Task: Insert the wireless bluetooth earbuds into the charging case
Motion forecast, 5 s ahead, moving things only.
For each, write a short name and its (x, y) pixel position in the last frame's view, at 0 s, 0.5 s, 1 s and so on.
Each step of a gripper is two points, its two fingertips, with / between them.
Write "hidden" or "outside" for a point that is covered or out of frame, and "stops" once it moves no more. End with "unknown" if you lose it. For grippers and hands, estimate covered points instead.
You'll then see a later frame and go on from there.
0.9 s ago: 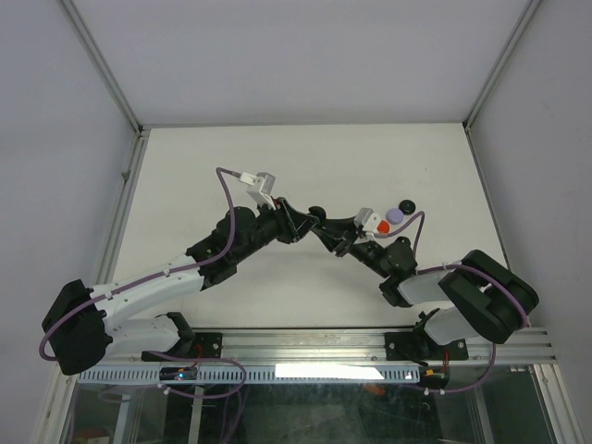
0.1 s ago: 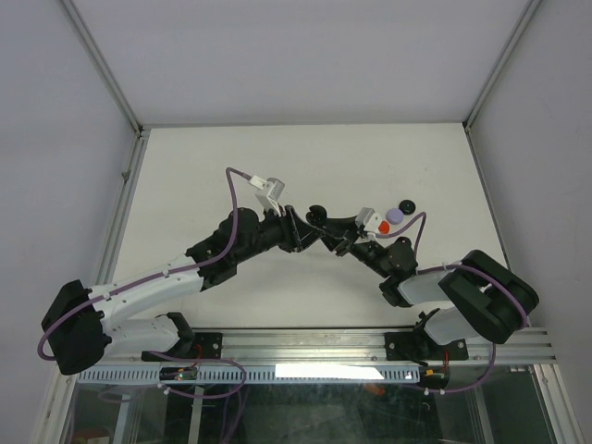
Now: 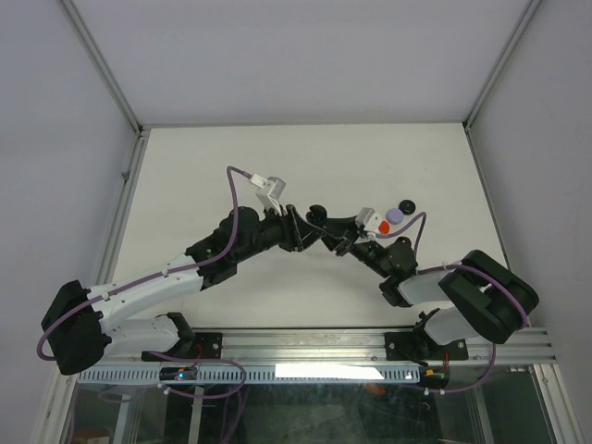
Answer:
black round charging case: (316, 216) (316, 216) (316, 216) (316, 216) (314, 218) (310, 224) (308, 228) (309, 229) (325, 224) (366, 232) (379, 232)
robot's left gripper: (315, 228)/(324, 231) (308, 222)/(322, 226) (314, 223)/(326, 229) (322, 222)/(334, 228) (315, 209)/(328, 216) (293, 204)/(309, 212) (309, 221)/(317, 227) (304, 216)/(312, 225) (237, 202)/(267, 207) (200, 202)/(236, 202) (192, 203)/(227, 201)
robot's right gripper: (312, 222)/(315, 217) (312, 222)/(315, 217) (312, 222)/(315, 217) (311, 223)/(315, 218) (310, 225)/(314, 220) (304, 233)/(307, 227) (302, 236)/(304, 230) (302, 236)/(304, 231) (320, 225)/(323, 222) (362, 238)/(366, 239) (387, 246)/(391, 250)

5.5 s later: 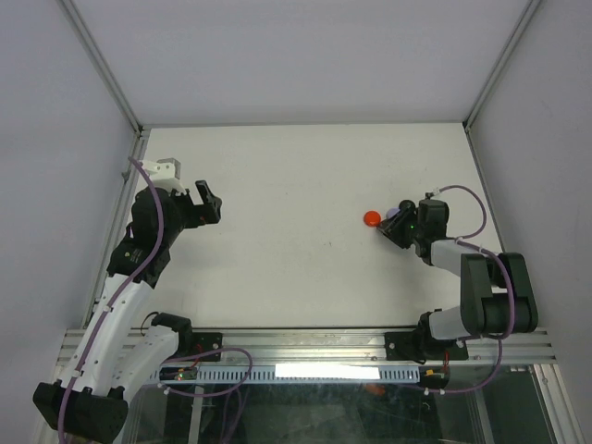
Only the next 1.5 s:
robot's left gripper: (186, 203)/(219, 200) (187, 206)/(220, 203) (171, 204)/(205, 202) (159, 210)/(194, 207)
robot's right gripper: (379, 226)/(385, 232) (385, 227)/(403, 244) (409, 200)/(438, 216) (413, 201)/(449, 210)

